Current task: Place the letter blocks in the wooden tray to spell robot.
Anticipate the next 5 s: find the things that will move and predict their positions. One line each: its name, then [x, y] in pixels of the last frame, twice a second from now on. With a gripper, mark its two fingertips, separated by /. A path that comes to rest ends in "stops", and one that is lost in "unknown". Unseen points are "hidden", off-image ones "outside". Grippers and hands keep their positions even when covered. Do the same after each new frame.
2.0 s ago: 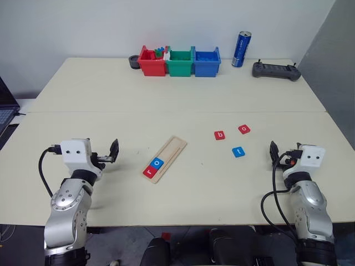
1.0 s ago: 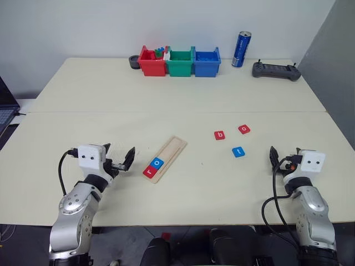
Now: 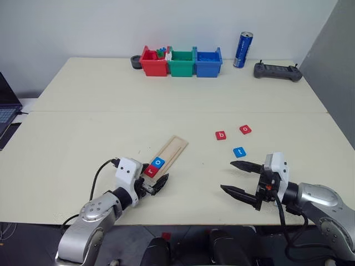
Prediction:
wooden tray: [165, 159] [165, 160] [165, 160] [165, 160] [165, 160] [165, 160] [166, 160] [173, 164] [189, 177] [193, 180] [196, 181]
red letter r block: [151, 171] [149, 170] [149, 170] [149, 170] [149, 170] [149, 170] [149, 170] [154, 173] [167, 178] [170, 179] [173, 177]
blue letter o block: [158, 163] [157, 163] [157, 163] [157, 163] [157, 163] [157, 163] [158, 163] [163, 167] [178, 177] [182, 178] [184, 178]
left gripper: [150, 164]/[169, 174] [151, 158]/[170, 168] [150, 159]/[169, 171] [150, 160]/[167, 173] [149, 159]/[166, 173] [149, 160]/[165, 174] [148, 162]/[163, 177] [154, 164]/[165, 181] [171, 169]/[174, 190] [176, 170]/[176, 192] [178, 169]/[177, 191]
right gripper: [220, 186]/[230, 163] [221, 193]/[231, 170] [216, 195]/[226, 171] [213, 196]/[222, 171] [210, 198]/[219, 172] [208, 200]/[217, 172] [208, 199]/[216, 171] [212, 195]/[222, 167] [232, 206]/[239, 177] [239, 206]/[247, 177] [241, 205]/[249, 176]

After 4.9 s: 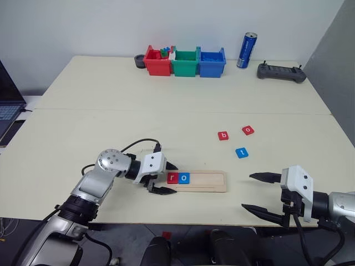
left gripper: [178, 169]/[177, 192] [180, 167]/[178, 189] [177, 163]/[176, 188] [159, 149]/[165, 172] [156, 150]/[162, 175] [158, 154]/[161, 181] [160, 157]/[163, 185] [159, 157]/[163, 185] [157, 157]/[161, 184] stops
right gripper: [241, 205]/[249, 176] [242, 205]/[250, 176] [241, 204]/[249, 176] [236, 173]/[250, 154] [226, 154]/[243, 140] [223, 146]/[241, 136] [231, 154]/[249, 142] [235, 147]/[254, 137] [221, 143]/[239, 135] [213, 138]/[231, 132] [211, 136]/[225, 132]

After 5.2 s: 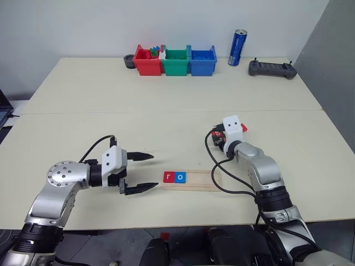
red letter b block: [217, 134] [232, 148] [244, 175] [247, 181] [247, 182] [247, 181] [237, 178] [204, 176] [201, 176] [199, 177] [197, 178]
left gripper: [154, 157]/[159, 183] [158, 162]/[160, 191] [164, 160]/[163, 191] [165, 162]/[164, 192] [163, 165]/[163, 195] [162, 167]/[162, 197] [162, 168]/[162, 197] [160, 167]/[160, 197] stops
right gripper: [213, 136]/[224, 132] [227, 152]/[239, 146] [237, 175]/[250, 171] [240, 175]/[258, 163] [245, 185]/[251, 161] [241, 191]/[243, 170] [229, 184]/[230, 172] [195, 181]/[197, 170] [193, 181]/[195, 170] [199, 182]/[201, 174] [205, 183]/[206, 178]

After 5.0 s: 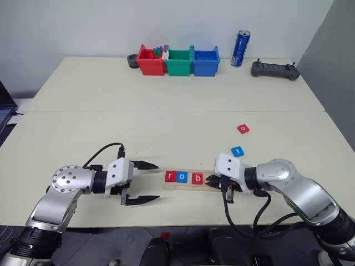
red letter b block: [197, 178] [197, 178] [196, 176] [195, 175] [195, 175] [193, 175] [190, 176] stops
red letter o block: [243, 129] [243, 129] [243, 129] [243, 129] [243, 129] [243, 129] [243, 129] hidden [241, 129] [238, 136] [235, 154]
left gripper: [159, 167]/[160, 196] [159, 167]/[160, 196] [159, 167]/[160, 195] [158, 166]/[159, 195] [160, 163]/[161, 192] [160, 165]/[161, 194] [159, 164]/[161, 193] [159, 160]/[162, 188] [159, 160]/[161, 189] [158, 163]/[158, 192] [158, 162]/[158, 192]
right gripper: [205, 183]/[206, 178] [201, 183]/[202, 180] [196, 183]/[197, 181] [194, 180]/[195, 178] [203, 173]/[204, 171] [199, 177]/[199, 175] [205, 161]/[207, 157] [226, 132]/[234, 123] [236, 128]/[249, 119] [233, 138]/[244, 131] [230, 157]/[241, 150]

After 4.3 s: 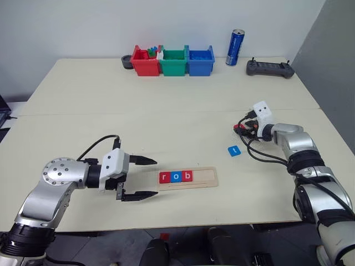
red letter o block: [240, 129] [236, 147] [232, 165] [230, 175] [230, 176] [230, 176] [228, 178] [209, 176] [202, 173] stops
right gripper: [234, 130]/[246, 124] [231, 149]/[242, 142] [228, 168]/[238, 161] [223, 177]/[235, 169] [226, 186]/[231, 167] [228, 191]/[228, 167] [226, 187]/[226, 171] [208, 183]/[209, 170] [201, 179]/[202, 167] [200, 180]/[201, 168] [199, 183]/[200, 160]

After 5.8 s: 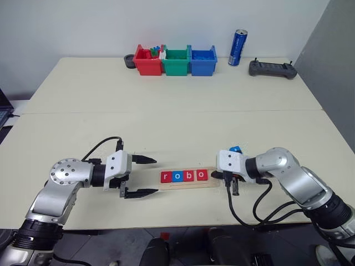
blue letter t block: [236, 151] [236, 151] [236, 151] [237, 151] [238, 152] [236, 160] [228, 173] [226, 177] stops
right gripper: [211, 176]/[211, 173] [204, 177]/[205, 175] [207, 173]/[210, 168] [223, 156]/[236, 144] [230, 156]/[244, 147] [231, 164]/[242, 156] [223, 178]/[235, 171] [222, 160]/[243, 154] [222, 176]/[233, 159] [222, 190]/[223, 169] [222, 186]/[222, 174]

